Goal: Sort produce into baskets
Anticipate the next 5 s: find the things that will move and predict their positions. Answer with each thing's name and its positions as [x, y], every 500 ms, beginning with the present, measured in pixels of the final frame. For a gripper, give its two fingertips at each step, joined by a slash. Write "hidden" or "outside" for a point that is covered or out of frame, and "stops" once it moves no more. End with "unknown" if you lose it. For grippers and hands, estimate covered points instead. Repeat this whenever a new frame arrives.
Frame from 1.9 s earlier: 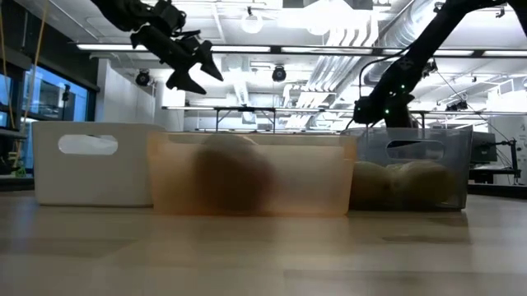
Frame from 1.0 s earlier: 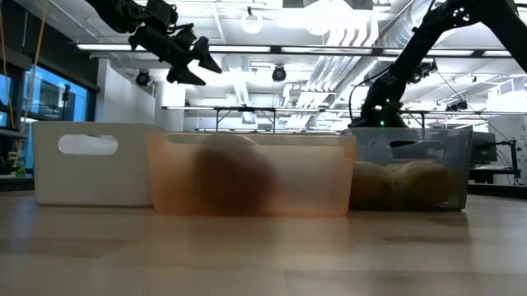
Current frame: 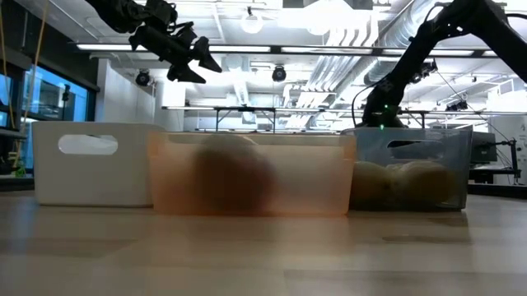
gray translucent basket: [407, 169] [407, 169] [407, 169] [407, 169] [407, 169] [407, 169] [407, 169] [409, 169] [418, 169] stops
robot's left gripper: [207, 81]/[222, 72] [207, 81]/[222, 72] [207, 81]/[222, 71] [207, 81]/[222, 71] [207, 81]/[222, 70] [207, 82]/[222, 70] [207, 82]/[222, 70] [207, 82]/[222, 70] [215, 80]/[230, 61] [261, 59]/[275, 24] outside
robot's right gripper: [430, 184]/[430, 184] [411, 153]/[411, 153] [405, 172]/[405, 172] [402, 184]/[402, 184] [397, 188]/[397, 188] [396, 188]/[396, 188] [401, 187]/[401, 187] [412, 186]/[412, 186] [408, 165]/[408, 165] [412, 187]/[412, 187] [423, 194]/[423, 194]

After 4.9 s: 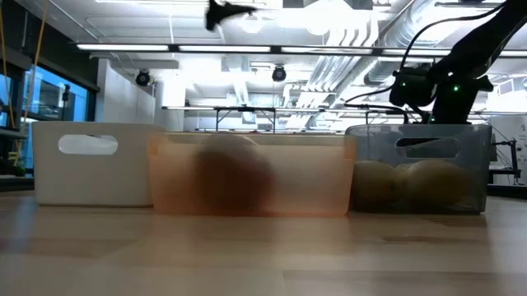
white garlic bulb: hidden hidden hidden hidden hidden hidden hidden hidden [318, 67] [251, 41] [187, 54]
robot's left gripper: [259, 9]/outside outside [197, 32]/outside [197, 50]/[196, 5] [194, 57]/[199, 15] [194, 59]/[199, 17] [194, 60]/[200, 18] [194, 60]/[200, 18] [194, 61]/[200, 19] [193, 61]/[200, 19] [159, 97]/[174, 58]
robot's right gripper: [420, 192]/[420, 192] [416, 180]/[416, 180] [391, 108]/[391, 108] [435, 135]/[458, 141] [419, 168]/[450, 175] [427, 190]/[460, 193] [437, 199]/[458, 199] [429, 172]/[435, 173] [315, 75]/[317, 81] [246, 38]/[249, 48] [162, 46]/[170, 60]

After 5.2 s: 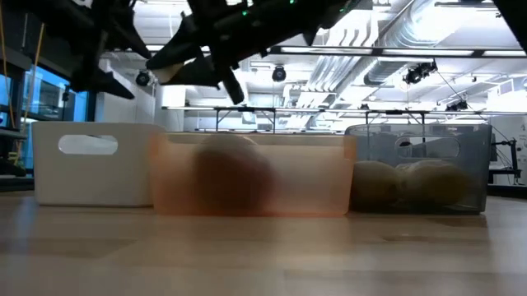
white garlic bulb: hidden hidden hidden hidden hidden hidden hidden hidden hidden [50, 37] [123, 52]
robot's left gripper: [135, 98]/[152, 61] [102, 92]/[117, 60] outside outside outside outside outside outside outside [93, 18]/[85, 2] [146, 79]/[138, 72]
robot's right gripper: [153, 67]/[161, 79] [157, 71]/[175, 95] [217, 93]/[230, 107] [232, 74]/[243, 88] [237, 77]/[247, 90] [240, 80]/[250, 93] [245, 84]/[255, 96] [247, 85]/[257, 98] [265, 74]/[273, 85] [287, 44]/[297, 57] [295, 44]/[306, 56]

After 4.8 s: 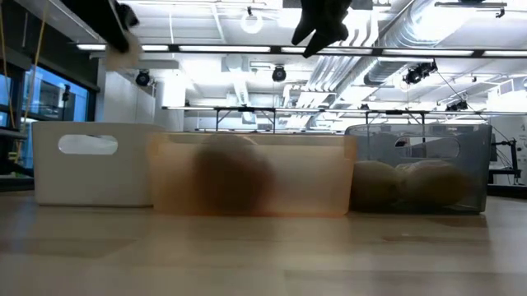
robot's left gripper: [136, 59]/[129, 53] [146, 70]/[134, 51] [108, 57]/[89, 34] [6, 89]/outside outside outside outside outside outside outside [138, 48]/[143, 39]
robot's right gripper: [295, 45]/[305, 57] [295, 44]/[306, 55] [325, 62]/[339, 66] [370, 47]/[384, 48] [417, 41]/[425, 52] outside/[409, 38] outside/[391, 19] outside/[390, 20] outside/[389, 19] outside/[386, 21] outside/[377, 33]

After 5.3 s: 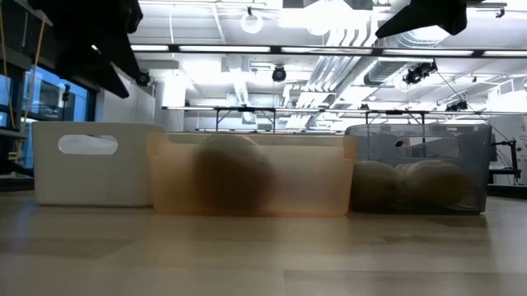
yellow potato: hidden hidden hidden hidden hidden hidden hidden hidden [225, 97] [327, 78] [384, 109]
robot's left gripper: [130, 96]/[141, 80] [134, 84]/[147, 77] [114, 139]/[129, 144] [125, 157]/[143, 161] [138, 149]/[158, 157] [117, 165]/[135, 175] [113, 171]/[128, 182] [122, 167]/[129, 171] [218, 82]/[228, 78] [348, 79]/[360, 66] [376, 97]/[393, 76]
robot's right gripper: outside/[375, 35] outside/[352, 34] [321, 58]/[343, 78] [322, 87]/[335, 99] [323, 93]/[336, 104] [320, 97]/[335, 109] [319, 104]/[334, 115] [319, 103]/[334, 115] [336, 38]/[346, 56] [352, 13]/[360, 33] [355, 24]/[364, 43]

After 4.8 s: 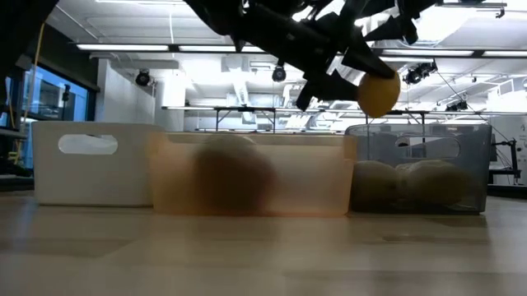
yellow potato: [379, 92] [392, 133] [405, 174] stops
robot's left gripper: [374, 98]/[390, 80] [376, 102]/[397, 64] [286, 71]/[292, 42] [140, 143]/[161, 138] [122, 140]/[145, 141] [131, 164]/[131, 164] [124, 166]/[124, 166] [120, 177]/[120, 177] [111, 182]/[111, 182] [119, 181]/[119, 181] [118, 176]/[118, 176]
robot's right gripper: [354, 21]/[362, 40] [353, 15]/[361, 37] [351, 8]/[360, 33] [345, 22]/[356, 43] [340, 48]/[350, 62] [335, 58]/[346, 73] [334, 57]/[347, 73] [335, 58]/[347, 74] [339, 62]/[351, 79] stops

